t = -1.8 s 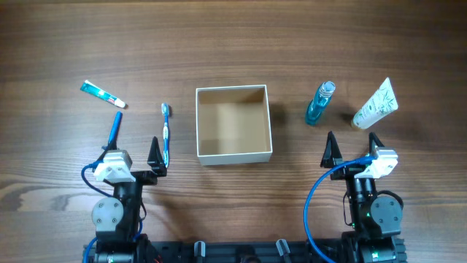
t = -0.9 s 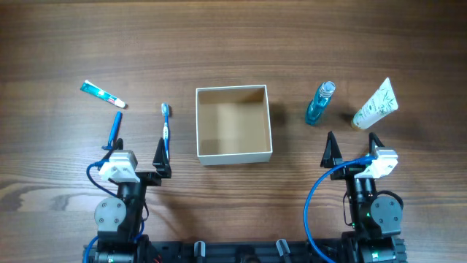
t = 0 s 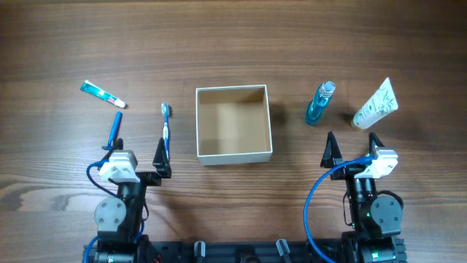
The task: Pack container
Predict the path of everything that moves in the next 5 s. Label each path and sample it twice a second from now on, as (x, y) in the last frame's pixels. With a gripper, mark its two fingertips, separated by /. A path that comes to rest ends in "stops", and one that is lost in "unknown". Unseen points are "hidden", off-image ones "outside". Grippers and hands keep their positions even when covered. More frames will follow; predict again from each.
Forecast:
robot's left gripper: (123, 140)/(161, 140) (123, 140)/(161, 140) (123, 140)/(161, 140) (123, 140)/(161, 140) (124, 140)/(160, 137) (116, 131)/(154, 119) (129, 121)/(166, 108) (132, 121)/(168, 108) stops
robot's right gripper: (331, 134)/(369, 133) (331, 134)/(369, 133) (331, 134)/(369, 133) (330, 134)/(368, 133) (333, 127)/(372, 127) (324, 113)/(364, 113) (316, 93)/(353, 97) (314, 86)/(347, 99) (312, 91)/(345, 104) (315, 93)/(332, 98) (318, 93)/(330, 97)

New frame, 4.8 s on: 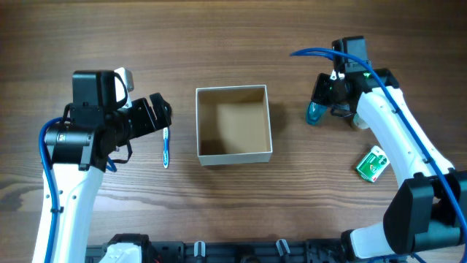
blue mouthwash bottle: (320, 104) (313, 94) (294, 87) (237, 94) (225, 102) (217, 105) stops
robot's left gripper: (133, 121)/(169, 108) (133, 121)/(169, 108) (133, 121)/(169, 108) (109, 123)/(147, 110) (102, 125)/(141, 113) stops
robot's right gripper: (318, 93)/(330, 97) (318, 96)/(330, 99) (285, 70)/(301, 68) (228, 93)/(242, 89) (217, 95)/(230, 93) (212, 99)/(225, 97) (200, 105)/(222, 99) (280, 63)/(325, 66) (393, 77)/(439, 89) (367, 92)/(406, 99) (369, 96)/(391, 99)

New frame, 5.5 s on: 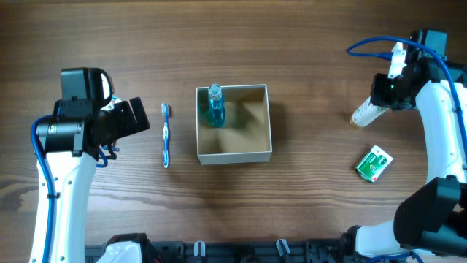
white patterned tube: (374, 106) (353, 95) (333, 84) (286, 87) (254, 91) (252, 91) stops
robot's right gripper: (377, 97)/(381, 98) (376, 100)/(381, 101) (344, 81)/(350, 81) (267, 96)/(272, 95) (252, 85)/(257, 85) (249, 87)/(262, 86) (246, 86)/(265, 85) (279, 56)/(314, 59) (374, 90)/(406, 120) (378, 136)/(400, 167) (365, 148)/(387, 176)

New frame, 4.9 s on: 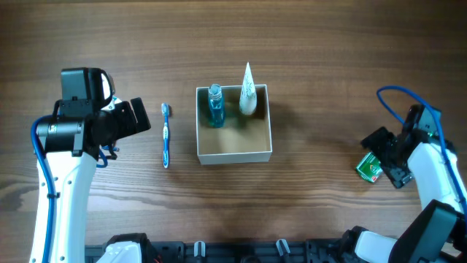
green soap box: (374, 164) (374, 164) (374, 164) (373, 165) (358, 112) hidden (238, 123) (238, 131) (235, 138) stops
robot's left gripper: (104, 127)/(143, 115) (104, 127)/(143, 115) (104, 127)/(143, 115) (104, 128)/(143, 116) (104, 128)/(143, 116) (104, 128)/(144, 116) (104, 128)/(144, 116) (105, 128)/(144, 116) (105, 128)/(144, 116) (115, 123)/(153, 112) (145, 140)/(179, 130)
robot's right gripper: (367, 147)/(389, 174) (366, 147)/(387, 170) (365, 149)/(386, 171) (370, 154)/(383, 168) (375, 105)/(392, 117) (269, 119)/(283, 98) (236, 132)/(243, 111) (233, 137)/(240, 114) (240, 119)/(258, 95) (319, 89)/(352, 98) (306, 98)/(337, 106)

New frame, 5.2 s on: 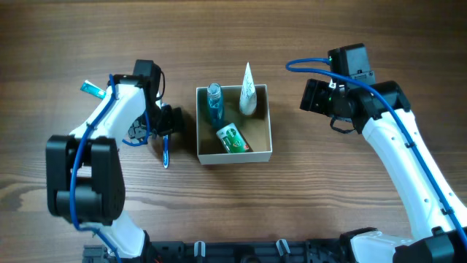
blue and white toothbrush: (166, 135) (166, 135) (166, 135) (163, 133) (160, 131) (158, 109) hidden (235, 131) (237, 138) (239, 145) (239, 145)
robot's left gripper: (149, 142)/(181, 132) (145, 138)/(175, 132) (148, 138)/(174, 134) (160, 137)/(165, 136) (161, 136)/(161, 136) (169, 93)/(170, 93) (236, 116)/(236, 116) (239, 127)/(240, 127) (231, 123)/(239, 143) (191, 93)/(222, 124) (73, 110)/(113, 99)
robot's right gripper: (306, 97)/(337, 106) (306, 97)/(337, 106) (306, 97)/(337, 106) (306, 97)/(337, 106) (306, 98)/(337, 106) (327, 88)/(354, 107) (352, 93)/(376, 114) stops

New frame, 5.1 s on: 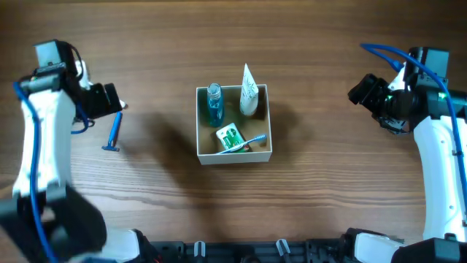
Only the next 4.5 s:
blue disposable razor: (114, 131) (115, 131) (116, 131) (117, 131) (129, 118) (144, 100) hidden (222, 129) stops
robot's left gripper: (78, 117)/(116, 105) (99, 131)/(132, 121) (108, 134)/(132, 127) (119, 132)/(123, 131) (125, 132)/(126, 132) (186, 99)/(187, 99) (224, 125)/(224, 126) (222, 125)/(230, 146) (127, 72)/(169, 85) (93, 104)/(115, 77)

